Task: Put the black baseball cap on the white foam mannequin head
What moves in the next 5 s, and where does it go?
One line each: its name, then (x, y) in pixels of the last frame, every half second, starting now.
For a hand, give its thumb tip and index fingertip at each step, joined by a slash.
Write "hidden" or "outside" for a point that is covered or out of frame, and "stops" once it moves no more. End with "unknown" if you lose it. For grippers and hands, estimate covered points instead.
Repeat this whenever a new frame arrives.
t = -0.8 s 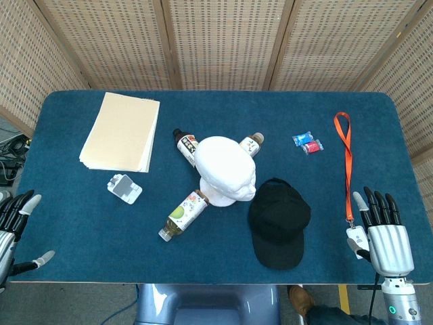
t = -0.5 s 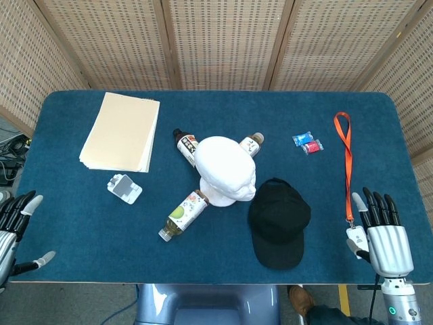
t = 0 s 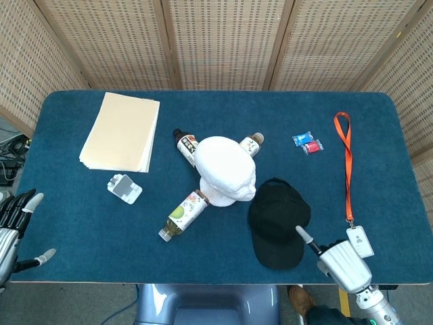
black baseball cap: (279, 223) (279, 223) (279, 223) (278, 219) (281, 204) (281, 185) (277, 169) (276, 158) (288, 140) (301, 104) (287, 98)
right robot hand: (318, 263)/(297, 227) (292, 269)/(271, 253) (272, 265)/(252, 252) (267, 257)/(246, 243) (277, 238)/(259, 223) (280, 214)/(266, 196) (275, 193)/(265, 176) (278, 184)/(272, 168) (296, 165)/(288, 147) (310, 138)/(301, 116) (301, 139)/(289, 116)

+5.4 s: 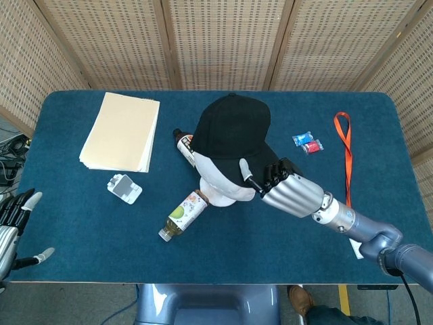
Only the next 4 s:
black baseball cap: (235, 138) (232, 142) (229, 159) (233, 164) (236, 168) (239, 168) (242, 169) stops
right robot hand: (260, 182)/(242, 160) (247, 185)/(232, 163) (245, 200)/(230, 181) (252, 206)/(237, 189) (257, 209)/(242, 194) (263, 206)/(246, 191) (267, 206)/(243, 192) (281, 215)/(247, 199) (335, 209)/(319, 178)

